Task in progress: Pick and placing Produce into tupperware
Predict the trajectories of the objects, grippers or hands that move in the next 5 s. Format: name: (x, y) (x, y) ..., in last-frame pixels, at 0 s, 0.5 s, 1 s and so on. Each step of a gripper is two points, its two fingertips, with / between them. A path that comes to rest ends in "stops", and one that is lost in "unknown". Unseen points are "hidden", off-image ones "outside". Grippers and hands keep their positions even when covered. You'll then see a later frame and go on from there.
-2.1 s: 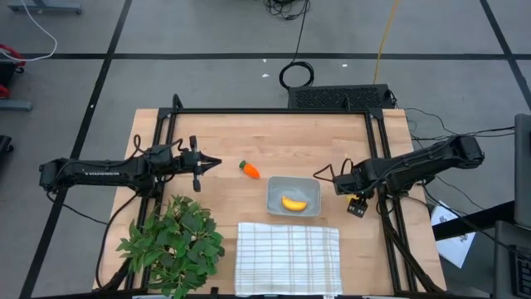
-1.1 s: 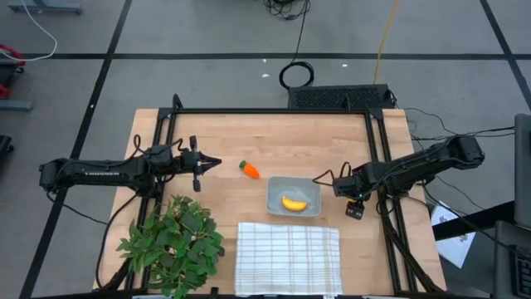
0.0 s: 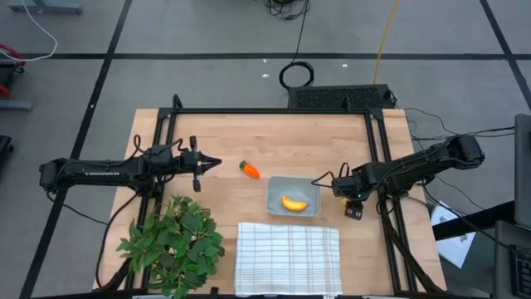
yellow lemon: (348, 200) (346, 196) (345, 192) (338, 185) (323, 179) (307, 181) (298, 187) (300, 196) (298, 198) (295, 200) (292, 202)
robot's right gripper: (350, 207)/(352, 198) (349, 206)/(351, 197) (346, 200)/(348, 190) (344, 192)/(345, 183) (327, 186)/(327, 176) (308, 185)/(308, 175) (301, 192)/(300, 182) (304, 202)/(303, 192) (301, 199)/(297, 189) (303, 201)/(297, 192) (299, 201)/(294, 192)

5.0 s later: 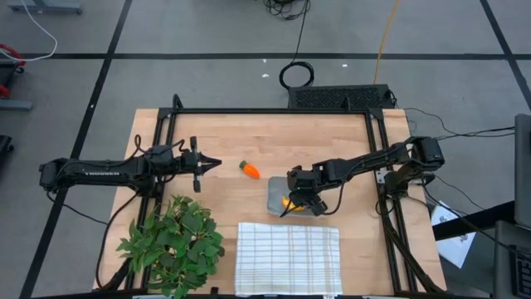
robot's right gripper: (299, 201)/(294, 192) (300, 202)/(294, 193) (300, 202)/(295, 193) (301, 203)/(295, 192) (302, 203)/(296, 192) (300, 198)/(295, 188) (296, 190)/(296, 190) (295, 184)/(295, 184) (304, 166)/(304, 166) (323, 160)/(323, 160) (330, 155)/(330, 155)

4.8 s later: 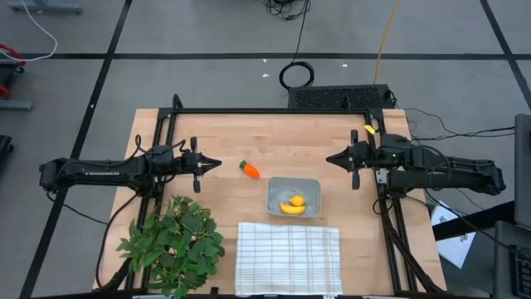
robot's left gripper: (222, 162)/(222, 164) (222, 162)/(222, 164) (222, 162)/(222, 164) (222, 162)/(222, 164) (222, 161)/(222, 162) (217, 151)/(218, 152) (227, 143)/(227, 144) (245, 143)/(245, 145) (253, 148)/(253, 150) (258, 151)/(253, 165) (259, 158)/(252, 174)

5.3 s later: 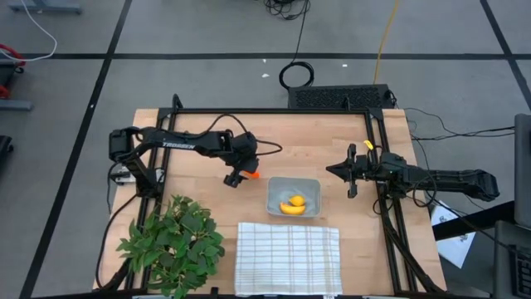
orange toy carrot: (250, 169) (250, 171) (250, 171) (250, 170) (251, 170) (252, 167) (253, 156) (251, 147) (253, 148) (254, 150) (262, 153)
robot's left gripper: (255, 163)/(248, 179) (257, 165)/(249, 180) (255, 167)/(248, 180) (254, 166)/(248, 177) (254, 167)/(250, 174) (254, 162)/(251, 170) (255, 152)/(253, 161) (253, 142)/(252, 152) (246, 138)/(245, 149) (246, 145)/(244, 155) (267, 149)/(266, 159)

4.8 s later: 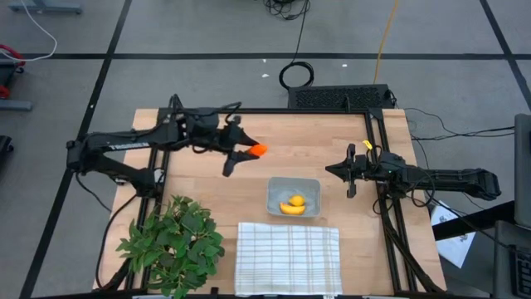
orange toy carrot: (256, 150) (271, 156) (286, 165) (293, 179) (292, 189) (292, 187) (288, 188) (290, 189) (290, 192) stops
robot's left gripper: (260, 146)/(258, 157) (272, 154)/(271, 163) (293, 160)/(291, 169) (294, 176)/(293, 185) (294, 185)/(292, 195) (296, 182)/(294, 191) (289, 183)/(288, 193) (291, 184)/(290, 194) (292, 187)/(291, 196) stops

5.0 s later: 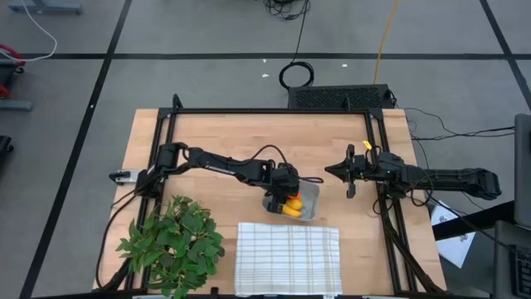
robot's left gripper: (292, 189)/(290, 198) (292, 189)/(290, 198) (293, 188)/(290, 200) (299, 184)/(295, 196) (289, 172)/(288, 173) (287, 161)/(287, 161) (291, 156)/(291, 156) (271, 134)/(271, 134) (265, 156)/(265, 156) (258, 170)/(258, 170) (258, 179)/(258, 179)

